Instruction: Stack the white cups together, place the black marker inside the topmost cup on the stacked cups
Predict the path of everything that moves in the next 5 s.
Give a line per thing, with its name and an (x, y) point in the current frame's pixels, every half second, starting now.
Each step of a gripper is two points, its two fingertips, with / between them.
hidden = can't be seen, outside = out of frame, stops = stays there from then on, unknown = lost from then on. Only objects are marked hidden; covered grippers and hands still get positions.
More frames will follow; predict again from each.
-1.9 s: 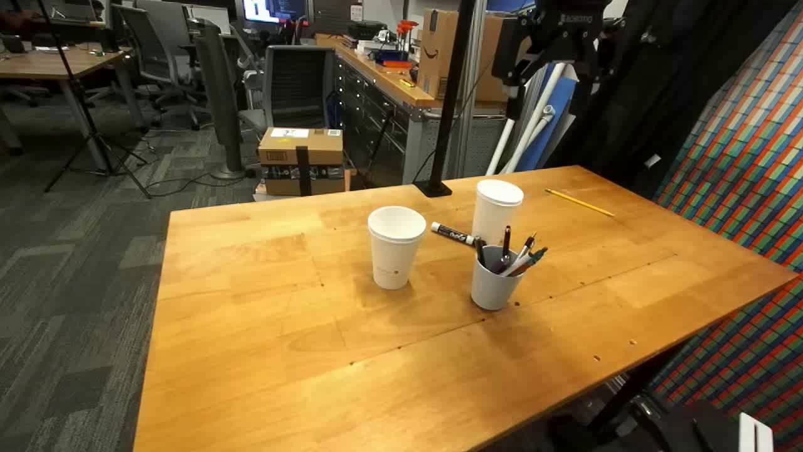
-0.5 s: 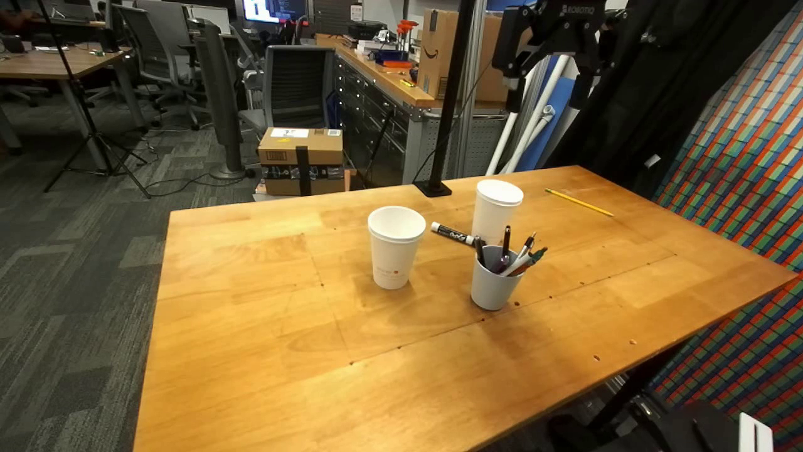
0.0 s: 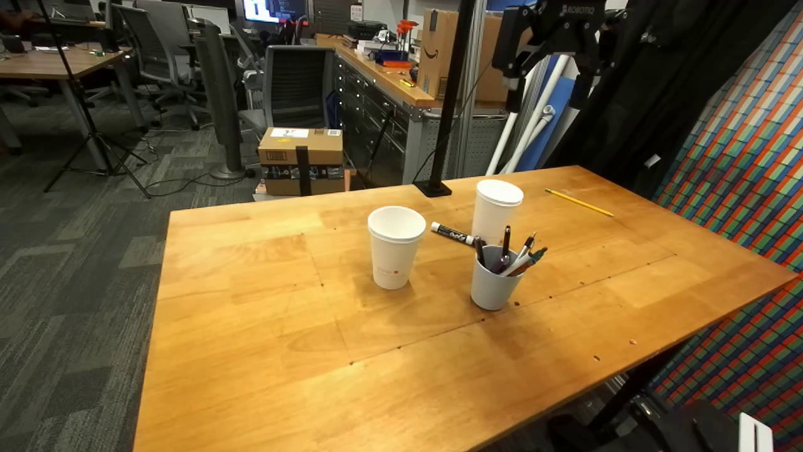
gripper: (576, 107)/(517, 111) (576, 107)/(517, 111) (576, 110)/(517, 114) (555, 118)/(507, 117) (537, 142)/(501, 140) (502, 158)/(475, 158) (494, 169)/(478, 174) (497, 175)/(488, 184) (503, 179)/(498, 189) (506, 192)/(504, 204) (496, 201)/(491, 213)

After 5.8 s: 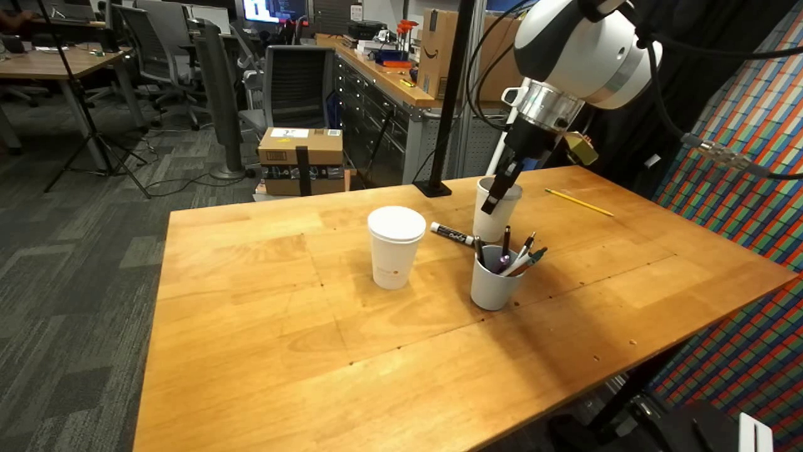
white paper cup: (496, 210) (494, 199) (493, 154) (475, 117) (450, 105) (432, 116) (418, 132) (400, 140) (389, 160) (387, 168) (401, 165)
gripper: (489, 209)/(487, 213) (491, 198)/(490, 199) (489, 153)/(488, 153) (471, 109)/(469, 110) (432, 94)/(429, 95) (414, 105)/(410, 106) (394, 118)/(389, 119) (374, 120)/(370, 119) (367, 148)/(362, 148) (367, 159)/(364, 160) (386, 154)/(384, 155)

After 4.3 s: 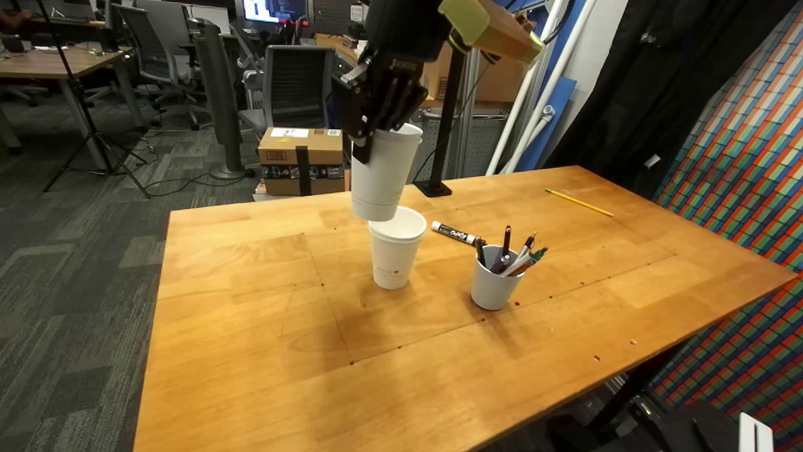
white paper cup: (383, 171) (396, 164) (410, 170) (413, 182) (408, 185) (405, 190) (395, 240) stops
gripper: (364, 159)/(361, 160) (380, 155)/(377, 156) (396, 163)/(393, 164) (400, 177)/(397, 178) (393, 179)/(390, 180) (389, 182)/(387, 183) (395, 180)/(378, 189) (406, 168)/(370, 186) (432, 162)/(399, 178) (467, 154)/(439, 167) (477, 154)/(456, 163)

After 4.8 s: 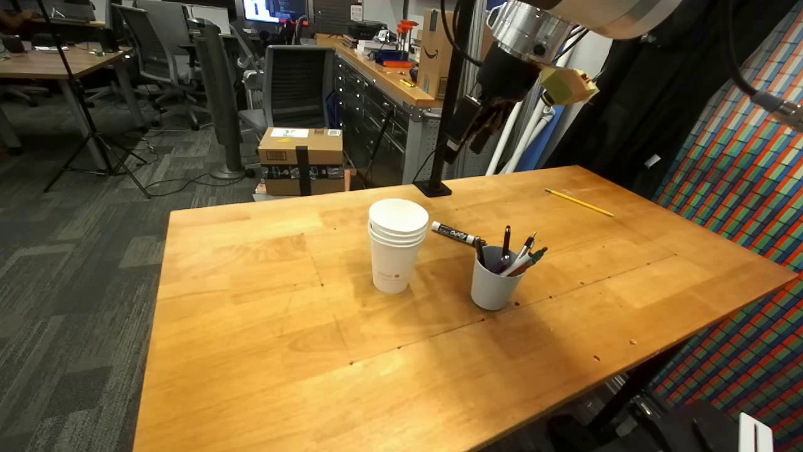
gripper: (474, 152)/(450, 162) (483, 160)/(468, 167) (490, 165)/(481, 174) (489, 178)/(482, 189) (485, 198)/(477, 210) (463, 206)/(454, 223) (459, 221)/(453, 241) (463, 226)/(458, 246) (463, 229)/(457, 248) (458, 234)/(455, 247) (458, 237)/(457, 241)

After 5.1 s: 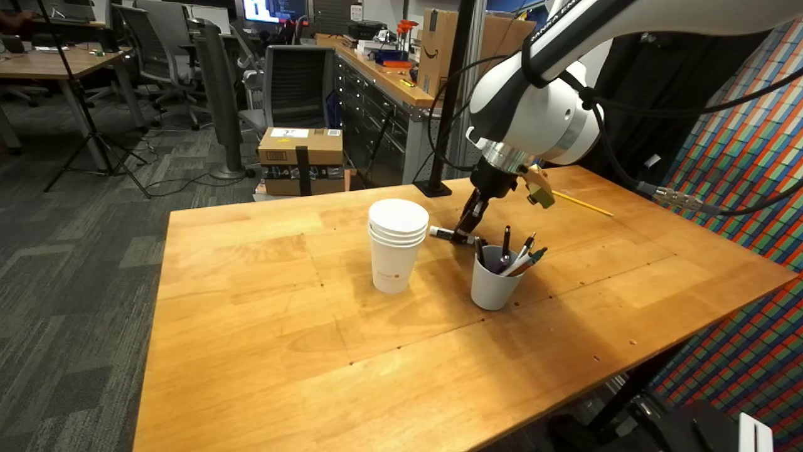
black marker: (458, 237) (454, 228) (437, 200) (416, 151) (396, 103) (386, 51) (392, 69) (407, 91) (417, 112) (414, 121) (408, 126)
gripper: (458, 237)/(456, 241) (454, 231)/(453, 236) (436, 200)/(434, 204) (417, 161)/(412, 164) (397, 108)/(390, 107) (388, 53)/(378, 49) (393, 67)/(383, 64) (406, 93)/(396, 91) (421, 115)/(411, 114) (403, 127)/(392, 126) (387, 128)/(375, 128)

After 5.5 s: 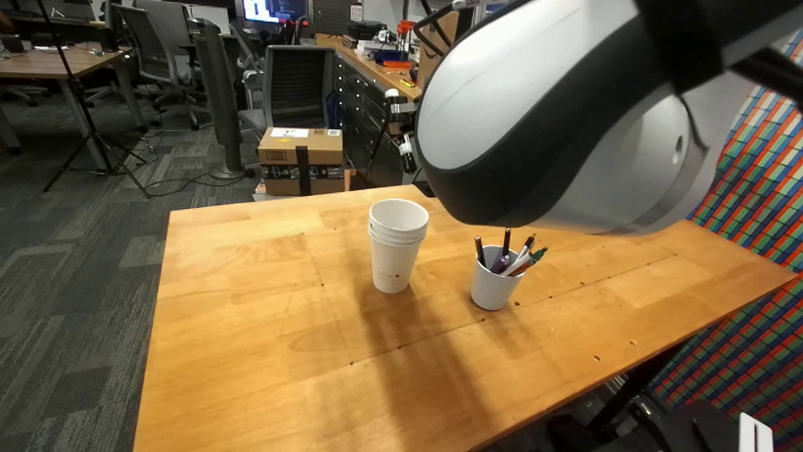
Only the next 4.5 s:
black marker: (401, 131) (394, 146) (394, 230) stops
gripper: (402, 131)/(391, 131) (398, 139)/(382, 140) (416, 138)/(369, 139) (434, 141)/(382, 142) (449, 143)/(399, 145) stops

